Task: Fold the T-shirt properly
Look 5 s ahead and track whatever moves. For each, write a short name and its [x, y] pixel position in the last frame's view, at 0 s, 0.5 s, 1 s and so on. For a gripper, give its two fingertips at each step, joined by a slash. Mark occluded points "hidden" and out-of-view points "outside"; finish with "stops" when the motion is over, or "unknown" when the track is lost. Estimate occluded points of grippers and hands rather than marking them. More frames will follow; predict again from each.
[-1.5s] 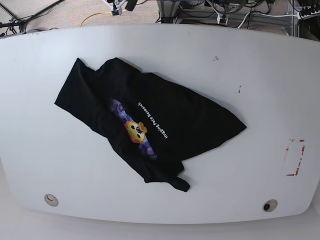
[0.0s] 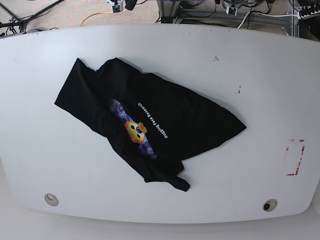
robot's left gripper: [234, 4]/[220, 1] [241, 2]/outside [262, 5]/[245, 2] [289, 22]/[271, 20] [295, 50]/[269, 50] [293, 73]/[268, 75] [300, 79]/[274, 81] [298, 77]/[272, 79] [297, 86]/[271, 89] [275, 117]/[248, 121] [252, 125]/[227, 128]
robot's right gripper: [126, 4]/[121, 4] outside/[118, 1] [117, 2]/[110, 3] [113, 13]/[106, 14] [113, 51]/[105, 52] [126, 80]/[106, 84] [128, 127]/[108, 131] [130, 144]/[112, 149] [133, 144]/[117, 149] [125, 148]/[124, 148] [126, 147]/[124, 148]

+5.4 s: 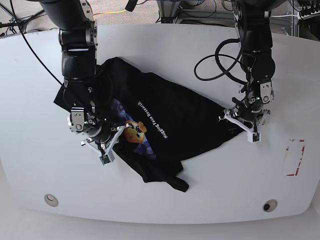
black printed T-shirt: [148, 119] [143, 119] [157, 140] [182, 177] [199, 205] [177, 147] [171, 111] [173, 99] [175, 94] stops
robot's left gripper: [244, 131]/[230, 133] [222, 130]/[221, 130] [247, 148]/[246, 148] [279, 191]/[278, 191] [308, 217]/[307, 218] [277, 148]/[276, 148] [267, 96]/[266, 95] [266, 86]/[265, 86] [265, 79]/[264, 78] stops
robot's right gripper: [121, 148]/[119, 148] [115, 153]/[114, 153] [101, 182]/[100, 183] [81, 225]/[80, 226] outside [69, 176]/[68, 177] [74, 105]/[73, 106] [83, 76]/[78, 76] [90, 65]/[76, 68] [91, 72]/[77, 74] [109, 94]/[95, 99]

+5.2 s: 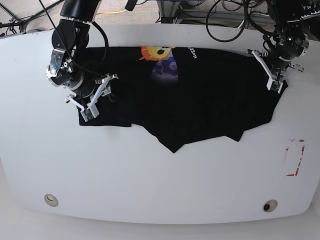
black printed T-shirt: [176, 93] [177, 93] [178, 92] [178, 92] [178, 92] [177, 92] [175, 93] [166, 100] [157, 106] [157, 103] [156, 104]
robot's left gripper: [265, 78]/[264, 77] [265, 78]/[264, 77] [263, 78]/[262, 78] [262, 77]/[261, 77] [262, 77]/[261, 77] [262, 77]/[261, 77] [262, 77]/[261, 77] [261, 84]/[260, 83] [249, 100]/[248, 100] [253, 98]/[252, 97] [253, 97]/[252, 97]
robot's right gripper: [115, 102]/[102, 107] [120, 113]/[107, 118] [127, 111]/[116, 117] [128, 129]/[116, 135] [152, 140]/[140, 144] [171, 132]/[160, 136] [168, 135]/[167, 135] [145, 144]/[144, 144] [125, 147]/[124, 148] [141, 130]/[129, 135] [145, 142]/[131, 146]

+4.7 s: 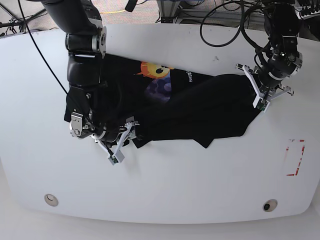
black printed T-shirt: [157, 103] [155, 104] [154, 106] [152, 107] [157, 112] [153, 144] [175, 197] [182, 206] [170, 178] [159, 140] [162, 112]
robot's left gripper: [253, 97]/[252, 97] [253, 97]/[252, 97] [253, 97]/[252, 97] [253, 97]/[252, 97] [253, 109]/[252, 108] [260, 165]/[259, 164] [279, 233]/[278, 233] outside [251, 193]/[250, 192] [240, 117]/[239, 117] [234, 67]/[233, 67]
robot's right gripper: [143, 138]/[129, 143] [147, 144]/[134, 146] [150, 143]/[147, 143] [143, 158]/[143, 158] [129, 171]/[129, 172] [109, 205]/[108, 205] outside outside [76, 206]/[76, 207] [80, 135]/[80, 135] [79, 87]/[78, 87]

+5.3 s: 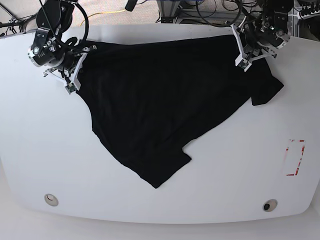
black printed T-shirt: [165, 96] [165, 99] [169, 103] [171, 114] [174, 134] [174, 160] [173, 186] [173, 212] [182, 173] [182, 131] [184, 110]
robot's left gripper: [239, 50]/[238, 49] [250, 59]/[249, 59] [256, 83]/[255, 82] [273, 126]/[272, 126] [273, 171]/[272, 171] [278, 216]/[277, 216] outside outside [279, 203]/[278, 203] [273, 128]/[272, 128] [267, 84]/[266, 84]
robot's right gripper: [81, 72]/[81, 72] [86, 71]/[85, 71] [97, 80]/[97, 81] [102, 88]/[102, 88] [87, 145]/[86, 145] [70, 211]/[70, 212] outside outside [70, 196]/[70, 196] [85, 122]/[84, 122] [97, 76]/[96, 76]

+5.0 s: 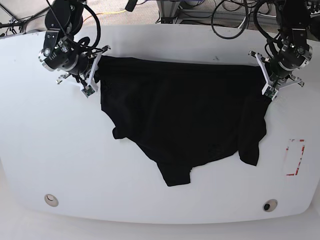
black printed T-shirt: [184, 110] [190, 101] [194, 95] [194, 95] [194, 95] [192, 96] [176, 121] [163, 152] [167, 210] [173, 194] [166, 144]
robot's left gripper: [267, 84]/[266, 84] [270, 77]/[269, 76] [277, 78]/[276, 77] [277, 78]/[276, 77] [277, 77]/[276, 77] [274, 83]/[273, 82] [255, 117]/[254, 116] [253, 187]/[252, 187] outside [280, 222]/[279, 222] [265, 144]/[264, 144]
robot's right gripper: [97, 76]/[96, 76] [98, 67]/[78, 70] [107, 75]/[96, 75] [122, 67]/[112, 66] [132, 69]/[123, 69] [119, 66]/[118, 66] [79, 102]/[78, 102] [55, 166]/[54, 166] outside [41, 207]/[40, 207] [64, 124]/[63, 124]

